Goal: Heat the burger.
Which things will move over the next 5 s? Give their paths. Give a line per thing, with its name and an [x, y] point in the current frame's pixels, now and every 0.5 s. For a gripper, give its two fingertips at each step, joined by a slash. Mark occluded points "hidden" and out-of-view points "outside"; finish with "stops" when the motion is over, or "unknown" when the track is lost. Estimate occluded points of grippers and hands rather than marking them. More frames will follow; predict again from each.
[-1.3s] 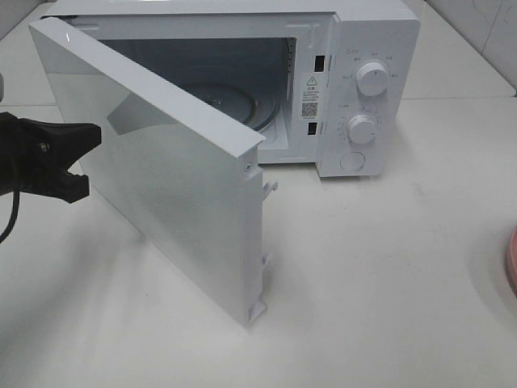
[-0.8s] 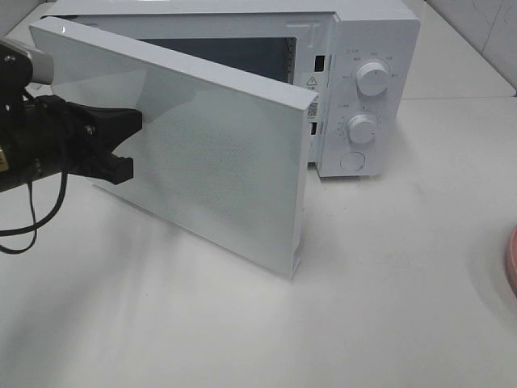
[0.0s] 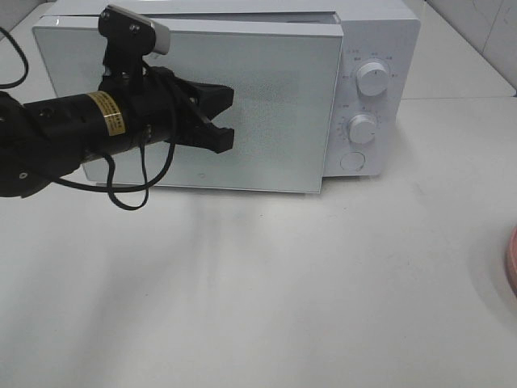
black robot gripper: [233, 95]/[233, 138] [269, 87]/[275, 125] [289, 90]/[300, 125] [312, 85]/[325, 120] [295, 103]/[305, 136] [269, 129]/[285, 146] [166, 145]/[173, 170] outside outside outside outside

